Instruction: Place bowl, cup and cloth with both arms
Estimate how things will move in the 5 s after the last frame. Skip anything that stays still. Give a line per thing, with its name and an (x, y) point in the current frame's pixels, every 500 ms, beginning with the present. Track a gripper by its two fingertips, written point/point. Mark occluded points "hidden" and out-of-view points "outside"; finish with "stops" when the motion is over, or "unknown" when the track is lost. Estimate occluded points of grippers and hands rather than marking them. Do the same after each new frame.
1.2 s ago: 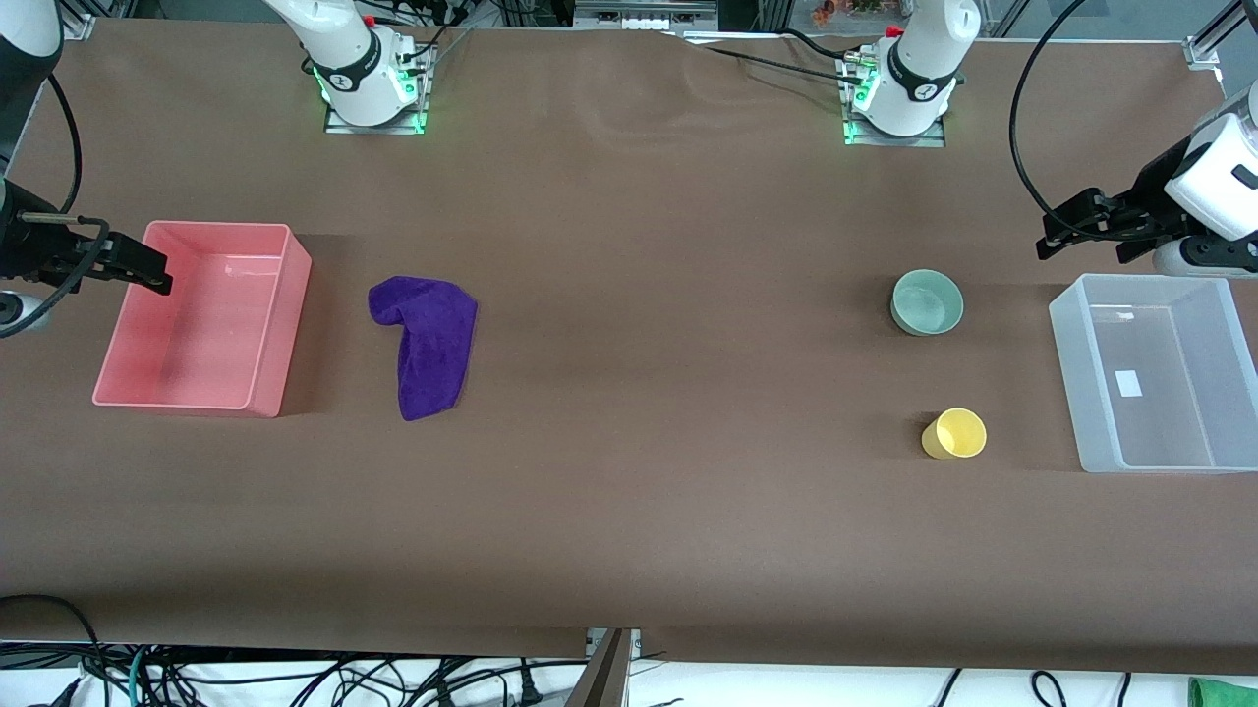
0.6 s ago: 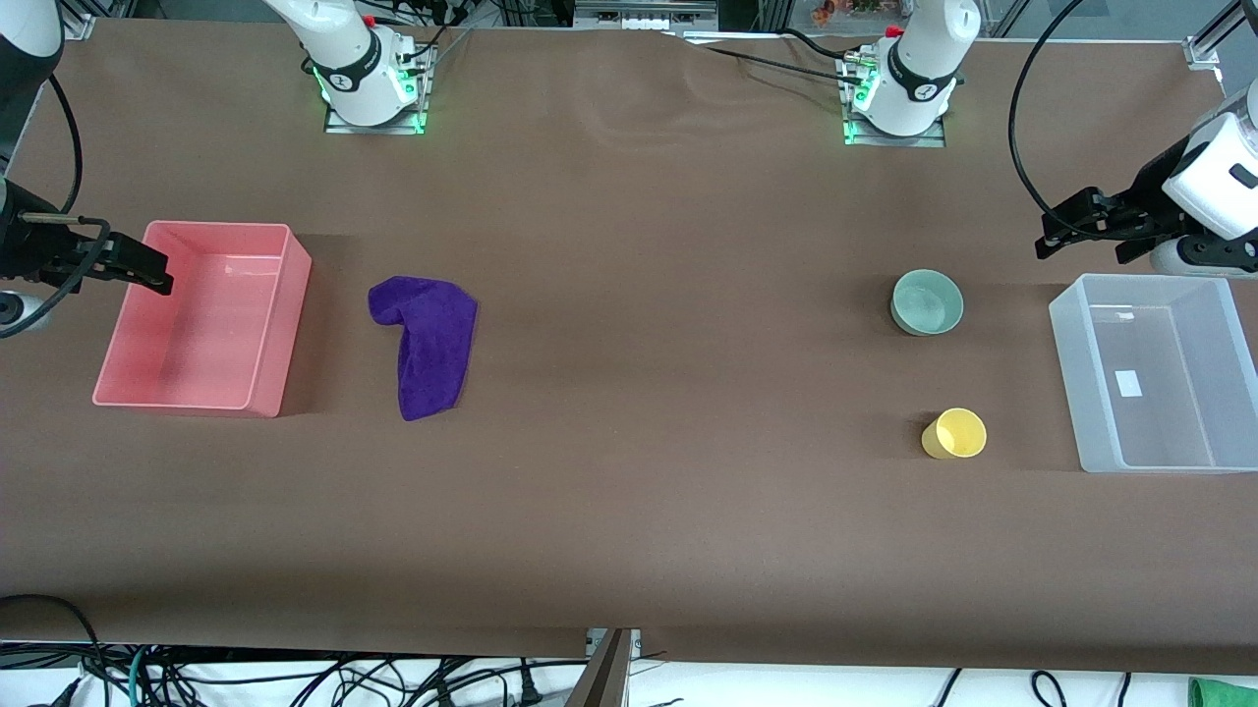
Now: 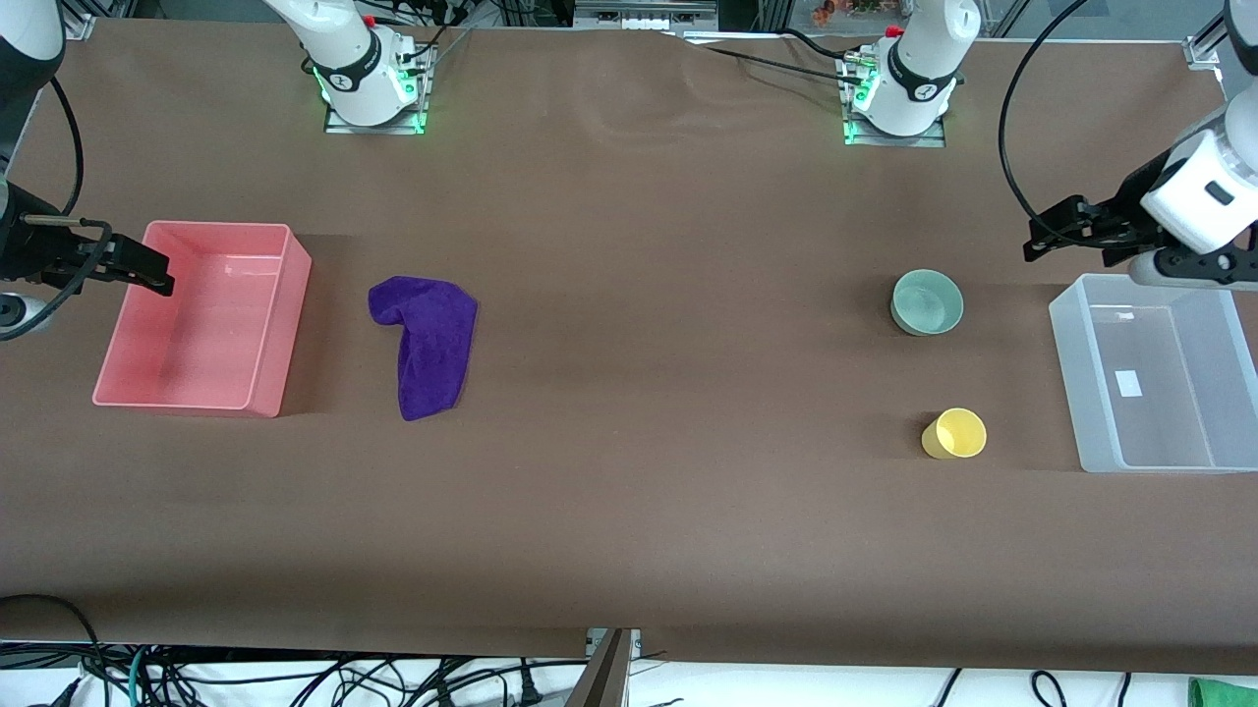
green bowl: (926, 302) (926, 302) (926, 302) (926, 302) (926, 310) (946, 323) (1095, 321) (1197, 331) (1161, 364) (1146, 373) (1146, 373)
purple cloth: (427, 342) (427, 342) (427, 342) (427, 342) (427, 342) (427, 342) (427, 342) (425, 342) (420, 344) (400, 348) (290, 334)
robot's left gripper: (1024, 255)/(1096, 259) (963, 270)/(1023, 276) (962, 290)/(1010, 308) (933, 318)/(969, 331) (937, 331)/(940, 332) (960, 339)/(962, 340) (1136, 333)/(1139, 334) (1233, 350)/(1235, 351) (1177, 386)/(1179, 387) (1194, 386)/(1226, 405) (1153, 404)/(1208, 426)
robot's right gripper: (84, 287)/(167, 288) (84, 287)/(167, 288) (88, 289)/(171, 290) (113, 305)/(192, 306) (234, 349)/(302, 343) (337, 357)/(394, 357) (380, 340)/(432, 339) (403, 334)/(441, 334) (421, 334)/(424, 334) (397, 335)/(401, 335) (277, 321)/(281, 320)

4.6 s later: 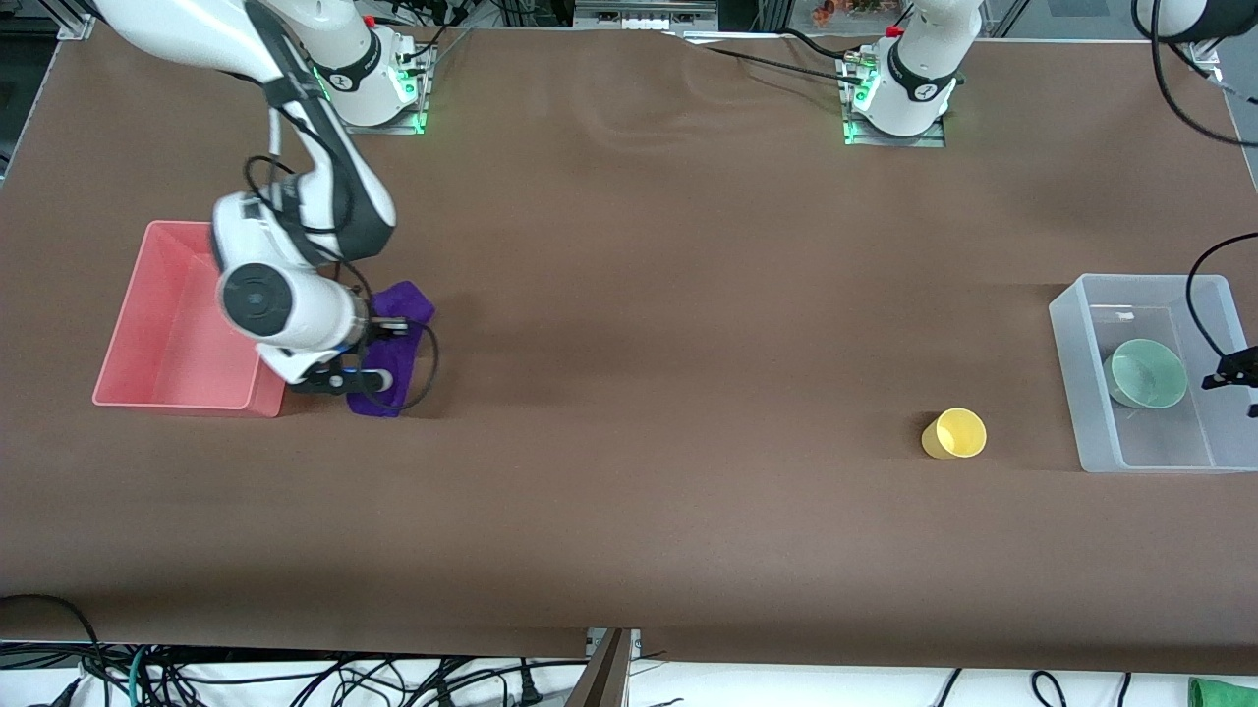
yellow cup: (953, 434) (953, 434) (953, 434) (955, 435) (1004, 428) (1133, 379) (1184, 348) (1169, 350) (1152, 357) stops
purple cloth: (387, 346) (273, 330) (234, 314) (207, 301) (224, 309) stops
robot's left gripper: (1206, 385)/(1247, 409) (1113, 414)/(1166, 432) (993, 440)/(1038, 450) (971, 438)/(988, 441) (1000, 440)/(1002, 440) (1160, 381)/(1162, 381) (1244, 341)/(1246, 342) (1190, 360)/(1191, 361) (1197, 368)/(1228, 384) (1206, 344)/outside (1117, 329)/(1193, 331)
robot's right gripper: (380, 333)/(384, 333) (250, 317)/(254, 316) (179, 293)/(183, 292) (192, 291)/(196, 290) (211, 294)/(220, 292) (157, 302)/(207, 290) (158, 299)/(221, 273) (170, 260)/(243, 243) (108, 231)/(191, 216) stops

